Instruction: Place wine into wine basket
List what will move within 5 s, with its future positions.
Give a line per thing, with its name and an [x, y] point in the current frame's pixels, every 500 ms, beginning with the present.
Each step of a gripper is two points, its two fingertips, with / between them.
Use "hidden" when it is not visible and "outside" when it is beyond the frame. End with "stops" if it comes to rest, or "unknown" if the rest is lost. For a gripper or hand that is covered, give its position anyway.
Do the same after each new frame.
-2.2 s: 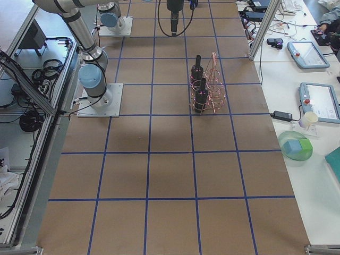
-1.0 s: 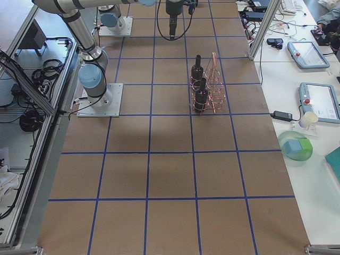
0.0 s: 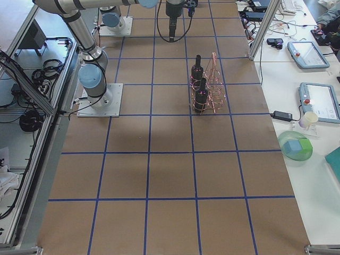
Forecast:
robot's right gripper: [173, 31]/[172, 42] [173, 33]/[172, 43] [173, 27]/[172, 37] [171, 25]/[170, 35] [171, 24]/[170, 35] [173, 25]/[172, 36] [180, 25]/[180, 36] [188, 23]/[189, 33] stops

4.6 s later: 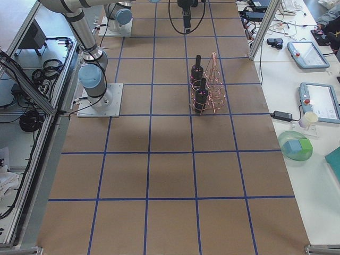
dark wine bottle: hidden hidden hidden hidden hidden hidden hidden [182, 26] [180, 28] [177, 30] [174, 33]
robot's left gripper: outside outside outside outside outside outside outside [185, 8]/[186, 10] [180, 14]/[180, 17] [177, 17]/[178, 20] [176, 19]/[177, 21]
robot's right gripper: [188, 23]/[189, 33] [188, 23]/[188, 33] [187, 23]/[188, 33] [187, 23]/[188, 33] [187, 23]/[187, 33] [186, 23]/[187, 34] [186, 23]/[187, 33] [186, 25]/[187, 35] [184, 28]/[185, 38] stops

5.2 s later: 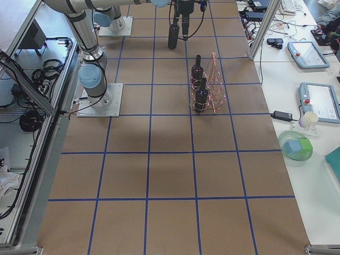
robot's left gripper: [176, 20]/[176, 22] [174, 20]/[174, 23] [173, 18]/[174, 23] [176, 6]/[177, 13] outside outside outside stops
robot's right gripper: [186, 31]/[185, 40] [186, 32]/[186, 41] [186, 32]/[186, 41] [185, 30]/[185, 39] [180, 21]/[179, 29] [171, 10]/[169, 19] [171, 11]/[169, 19] [170, 15]/[170, 23] [170, 19]/[170, 26] [170, 22]/[170, 26] [172, 21]/[171, 24]

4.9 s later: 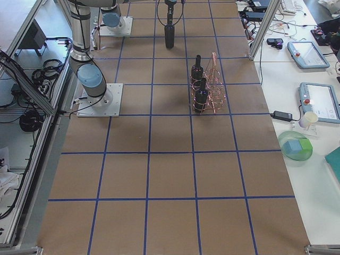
dark wine bottle: [169, 33] [174, 43] [178, 53] [184, 61] [191, 66] [195, 69] [197, 71] [200, 74] [202, 78] [201, 82] [199, 84]
robot's right gripper: [171, 21]/[171, 24] [177, 22]/[176, 25] [183, 34]/[183, 37] [185, 49]/[186, 53] [194, 50]/[195, 54] [204, 52]/[205, 56] [207, 55]/[208, 59] [205, 57]/[207, 61] [206, 61]/[207, 65] [207, 68]/[209, 72] [207, 63]/[209, 70]

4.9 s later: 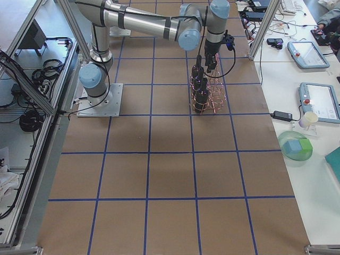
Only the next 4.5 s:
robot's right gripper: [207, 66]/[209, 71] [195, 44]/[198, 55] [182, 28]/[181, 38] [182, 26]/[182, 36] [182, 26]/[183, 36] [183, 27]/[184, 37] [185, 27]/[186, 37] stops

